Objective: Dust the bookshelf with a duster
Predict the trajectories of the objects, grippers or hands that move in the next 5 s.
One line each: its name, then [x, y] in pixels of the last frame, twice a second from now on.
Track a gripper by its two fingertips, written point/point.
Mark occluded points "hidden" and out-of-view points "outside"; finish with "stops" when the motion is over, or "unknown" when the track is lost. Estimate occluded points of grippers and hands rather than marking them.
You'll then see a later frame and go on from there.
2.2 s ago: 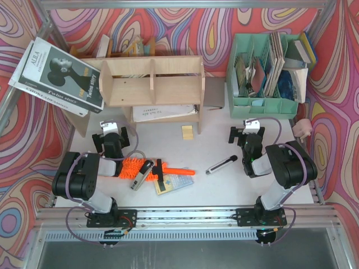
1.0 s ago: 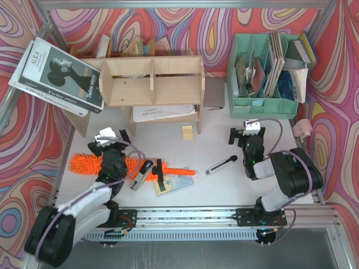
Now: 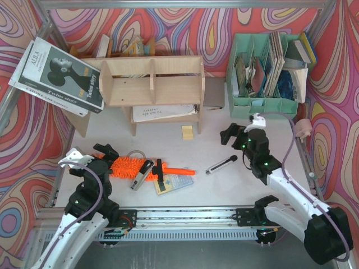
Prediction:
robot's left gripper: [93, 159]/[108, 145] [98, 161]/[114, 148] [104, 161]/[122, 151] [108, 155]/[127, 148] stops
robot's right gripper: [221, 133]/[238, 135] [176, 158]/[192, 149] [153, 175]/[167, 164] [148, 173]/[161, 165] [152, 172]/[164, 165] [152, 172]/[163, 165] [153, 172]/[161, 167] [152, 172]/[162, 166] [151, 172]/[160, 166] [152, 171]/[160, 167] [157, 169]/[165, 165]

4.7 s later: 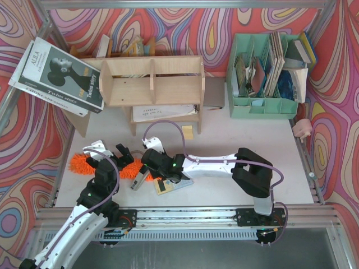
robot's left gripper: [109, 155]/[127, 148] [109, 155]/[127, 148] [109, 155]/[127, 148] [109, 155]/[128, 148] [109, 155]/[128, 148] [108, 155]/[127, 147] [96, 161]/[113, 149] [88, 167]/[104, 152] stops
robot's right gripper: [153, 170]/[160, 166] [162, 168]/[170, 164] [182, 167]/[190, 165] [196, 168]/[205, 167] [196, 170]/[209, 170] [185, 163]/[199, 163] [154, 157]/[169, 158] [143, 163]/[157, 165] [137, 163]/[151, 165] [137, 165]/[150, 167] [140, 165]/[148, 166]

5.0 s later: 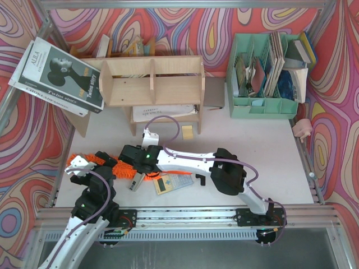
grey and black stapler: [140, 175] [142, 173] [145, 169] [154, 165] [166, 158] [179, 154] [192, 152] [198, 153] [198, 156] stops
robot's right gripper: [140, 165]/[148, 166] [141, 165]/[147, 166] [145, 161]/[151, 162] [154, 158]/[160, 159] [168, 148]/[173, 151] [187, 145]/[192, 149] [203, 147]/[207, 151] [203, 147]/[206, 152] [204, 151]/[206, 156] [203, 147]/[211, 158] [165, 150]/[184, 147]

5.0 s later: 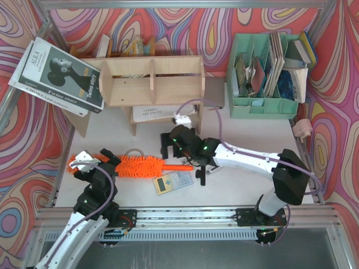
orange fluffy duster: [128, 166] [128, 166] [128, 166] [128, 166] [125, 166] [123, 163] [118, 162] [115, 160] [111, 160] [107, 164] [106, 165]
robot's left gripper: [93, 164]/[109, 151] [94, 166]/[110, 152] [94, 167]/[107, 152] [91, 162]/[103, 144] [94, 163]/[105, 145] [96, 166]/[107, 148] [106, 164]/[116, 149] [111, 160]/[115, 153] [109, 155]/[109, 154] [105, 159]/[105, 159] [105, 159]/[105, 159]
robot's right gripper: [163, 151]/[181, 147] [149, 172]/[160, 156] [149, 177]/[157, 160] [149, 177]/[154, 163] [147, 170]/[148, 167] [145, 167]/[145, 166] [140, 168]/[141, 168] [140, 166]/[140, 165] [138, 175]/[142, 163] [149, 190]/[154, 175] [147, 194]/[153, 180]

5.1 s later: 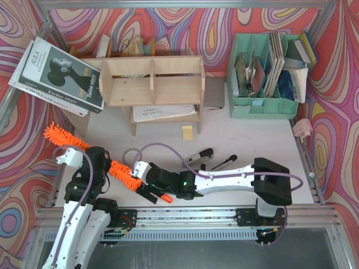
orange fluffy duster: [107, 165] [105, 163] [103, 163] [115, 164] [118, 158] [98, 145] [90, 123] [104, 127] [103, 125] [104, 124] [112, 124]
robot's left gripper: [106, 159]/[106, 159] [106, 157]/[106, 157] [104, 159]/[105, 157] [93, 169]/[103, 151] [79, 176]/[88, 157] [84, 178]/[94, 160] [98, 170]/[112, 157] [102, 165]/[117, 154] stops
robot's right gripper: [145, 193]/[152, 179] [144, 190]/[150, 179] [145, 187]/[148, 182] [156, 188]/[159, 183] [161, 183]/[164, 178] [150, 163]/[152, 157] [146, 140]/[149, 135] [160, 144]/[162, 140] [157, 141]/[159, 135] [158, 139]/[160, 133] [170, 143]/[172, 138]

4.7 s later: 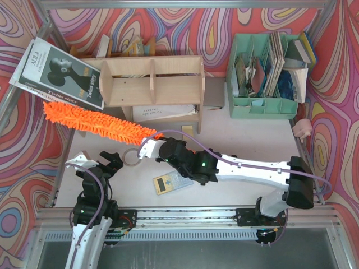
orange fluffy duster: [117, 131] [107, 119] [117, 124] [124, 127] [116, 123] [116, 127] [115, 126] [105, 123] [89, 117] [88, 109] [104, 117]
robot's right gripper: [168, 143]/[170, 138] [164, 135]/[166, 130] [164, 137]/[167, 131] [179, 147]/[182, 142] [167, 138]/[170, 133] [168, 144]/[170, 139] [177, 150]/[179, 145] [154, 138]/[156, 133] [149, 121]/[150, 115] [145, 110]/[146, 104] [152, 113]/[152, 108]

